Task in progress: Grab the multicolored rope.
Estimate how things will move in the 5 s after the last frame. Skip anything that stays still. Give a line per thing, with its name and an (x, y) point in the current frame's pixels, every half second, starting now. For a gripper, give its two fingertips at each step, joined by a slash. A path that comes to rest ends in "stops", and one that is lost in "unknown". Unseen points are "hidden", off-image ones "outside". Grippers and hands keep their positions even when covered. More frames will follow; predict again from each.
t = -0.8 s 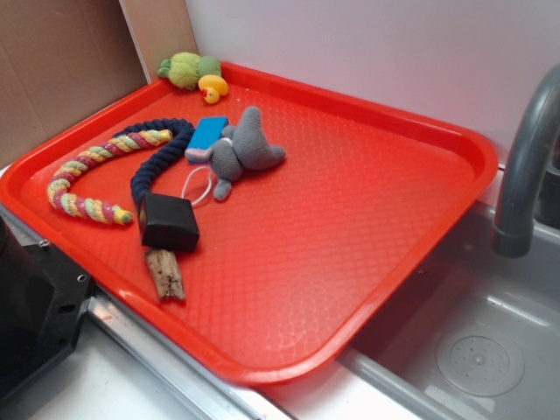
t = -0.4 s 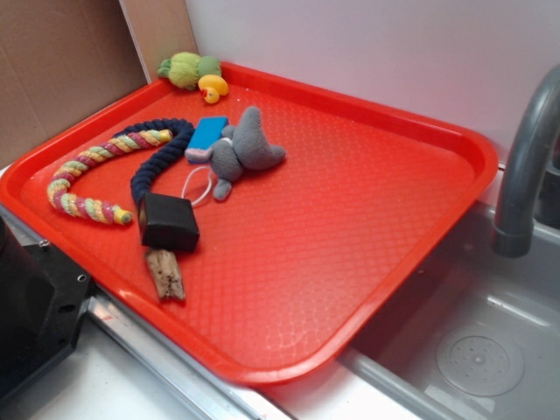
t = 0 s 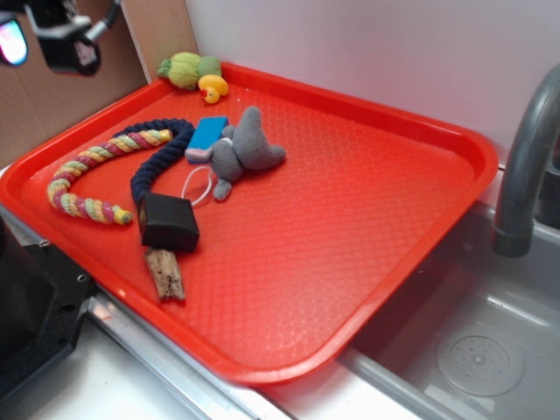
multicolored rope: (98, 174) (98, 174) (104, 173) (119, 170) (121, 172) (118, 175) (117, 176) (115, 177) (124, 177) (122, 174) (115, 171)
navy blue rope: (159, 151) (159, 151) (161, 151) (170, 147) (173, 145) stops
robot's right gripper: (10, 59)/(72, 68) (23, 170)/(86, 154) (52, 184)/(109, 176) (78, 187)/(131, 189) (104, 147)/(128, 152) (100, 90)/(125, 94) (63, 160)/(115, 163) (62, 192)/(114, 196) (97, 191)/(131, 197) (103, 198)/(124, 203) (116, 98)/(136, 104)

